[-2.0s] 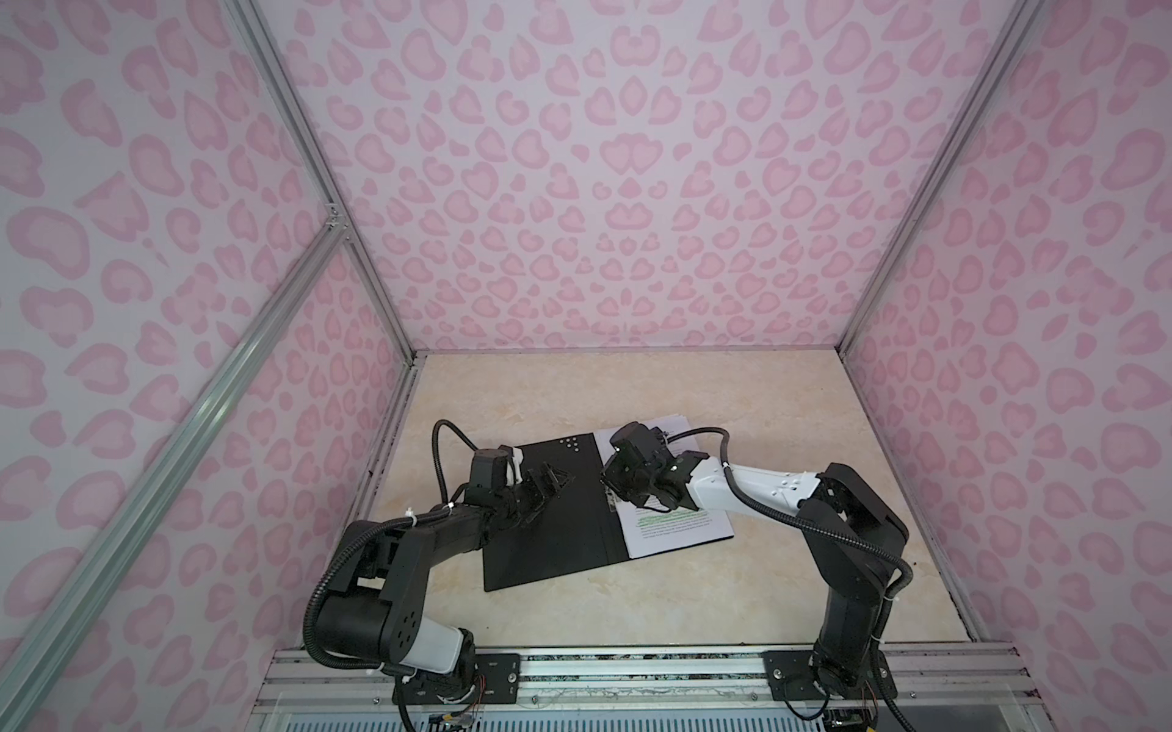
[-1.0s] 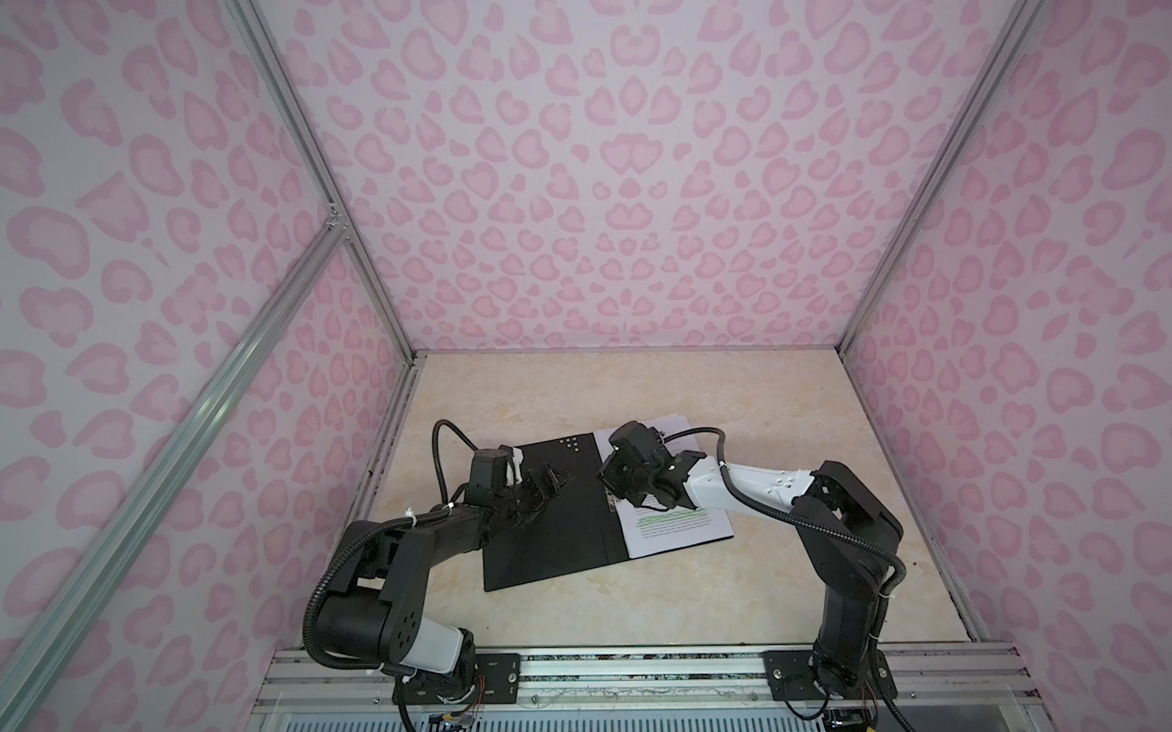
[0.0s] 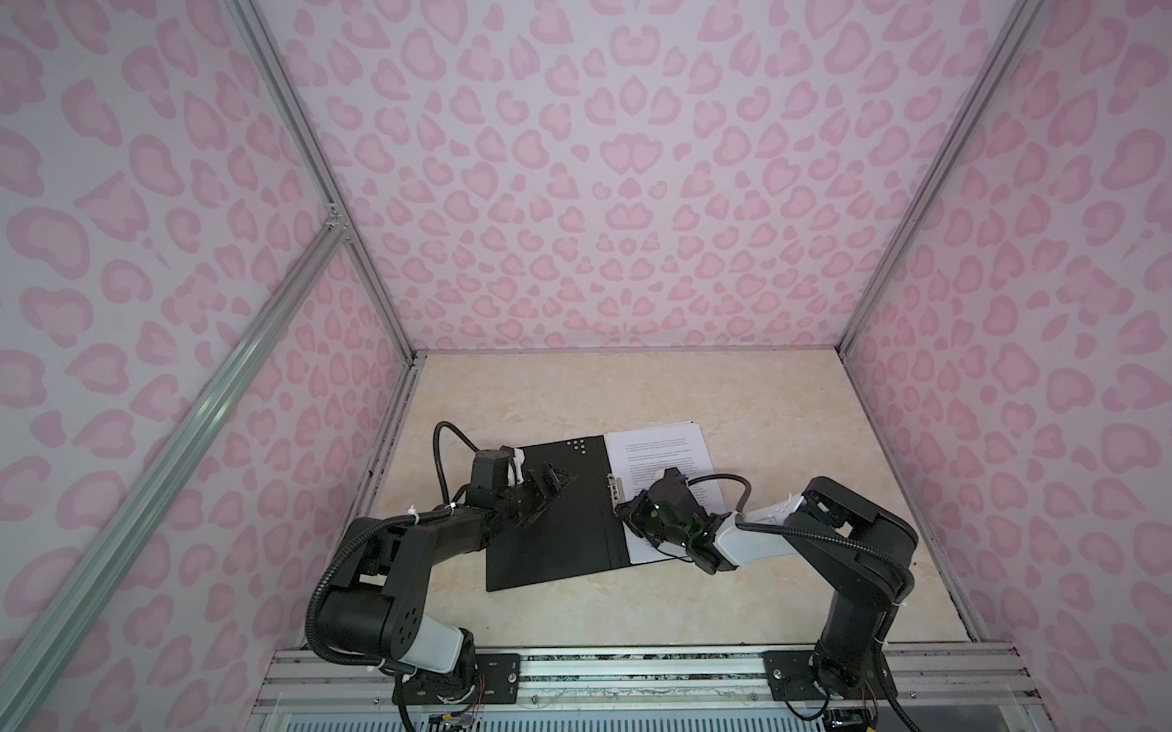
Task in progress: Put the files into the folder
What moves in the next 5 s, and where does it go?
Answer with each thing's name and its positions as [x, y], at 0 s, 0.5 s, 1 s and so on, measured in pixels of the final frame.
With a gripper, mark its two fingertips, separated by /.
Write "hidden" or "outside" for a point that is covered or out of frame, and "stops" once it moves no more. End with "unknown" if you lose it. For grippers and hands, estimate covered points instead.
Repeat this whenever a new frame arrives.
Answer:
blue folder with black lining: [604, 505] [604, 505] [604, 505] [604, 501] [604, 502] [604, 505] [604, 505] [604, 505] [614, 502] [612, 496] [586, 487]
robot's left gripper: [548, 502]/[571, 478] [548, 501]/[571, 477] [547, 500]/[570, 476] [547, 500]/[570, 476] [548, 499]/[570, 475] [550, 497]/[575, 475] [511, 482]/[546, 464] [476, 549]/[511, 519] [497, 534]/[529, 507] [512, 511]/[539, 485] [559, 483]/[582, 466]
robot's right gripper: [620, 508]/[620, 509] [621, 507]/[622, 507] [624, 511]/[625, 511] [625, 509]/[626, 510] [619, 507]/[620, 507] [622, 507]/[631, 510] [630, 480]/[673, 482] [670, 488]/[714, 486] [692, 483]/[733, 492] stops

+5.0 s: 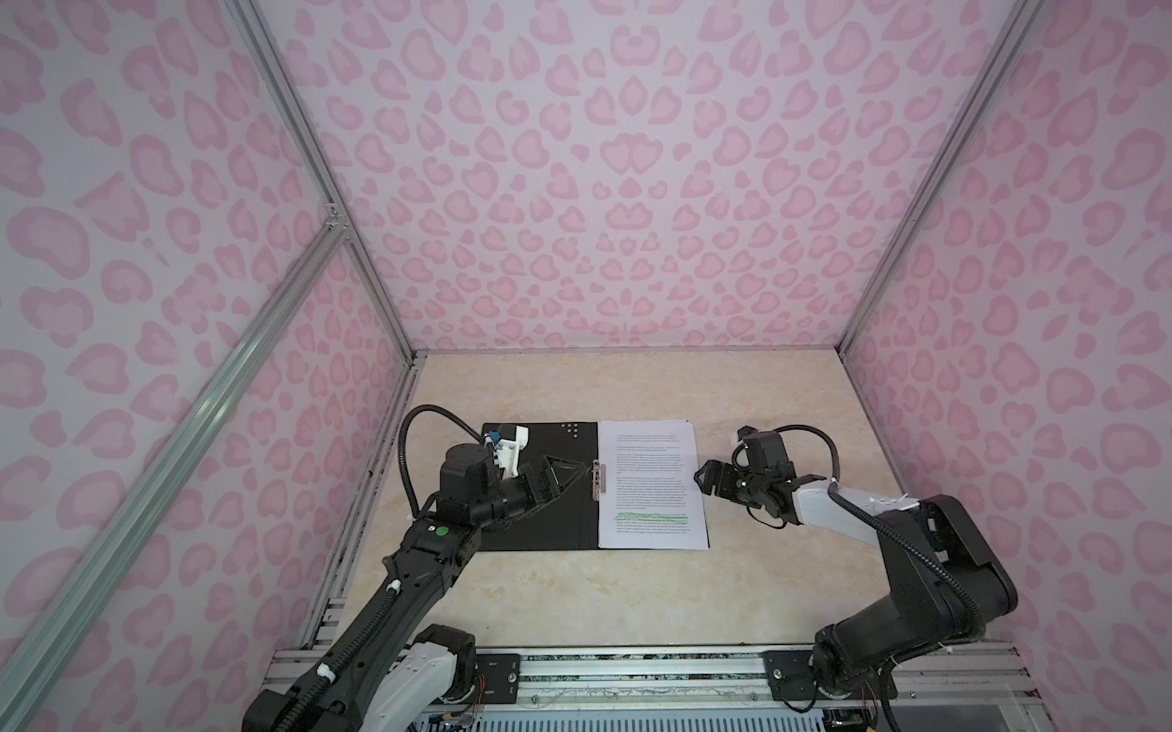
blue folder with black lining: [586, 487] [586, 487] [586, 487] [653, 491] [668, 491] [668, 488] [668, 485] [670, 495] [644, 507] [639, 516] [639, 518]
white printed sheets: [650, 485] [650, 485] [650, 485] [717, 479] [731, 478] [728, 479] [724, 481] [700, 497] [660, 513] hidden hidden
robot's left gripper: [559, 483]/[582, 466] [468, 502]/[502, 472] [467, 487]/[499, 459] [543, 503]/[570, 482] [547, 481]/[571, 460] [558, 468]/[584, 451] [581, 463]/[595, 440] [589, 446]/[604, 429] [640, 460]/[664, 447] [598, 455]/[626, 441] [436, 474]/[482, 451]
robot's right gripper: [696, 478]/[729, 488] [685, 490]/[723, 497] [700, 485]/[736, 496] [711, 471]/[746, 480] [740, 449]/[777, 465] [748, 443]/[777, 462] [736, 441]/[763, 458] [724, 457]/[748, 477] [683, 462]/[706, 488] [761, 425]/[793, 449] [794, 447]/[837, 467]

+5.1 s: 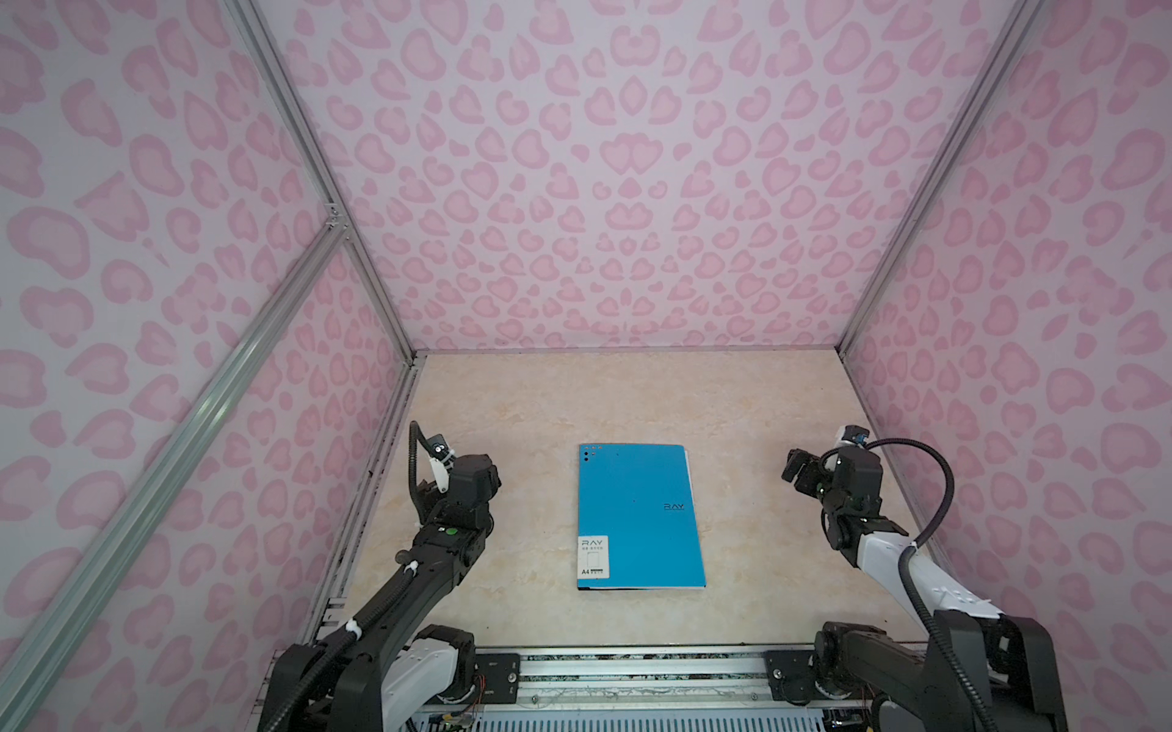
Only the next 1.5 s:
robot's left gripper: [426, 481]/[472, 458] [428, 469]/[474, 452] [429, 460]/[474, 446] [438, 452]/[483, 441]
robot's right gripper: [792, 454]/[836, 471] [778, 453]/[823, 460] [767, 438]/[813, 441] [767, 441]/[813, 443]

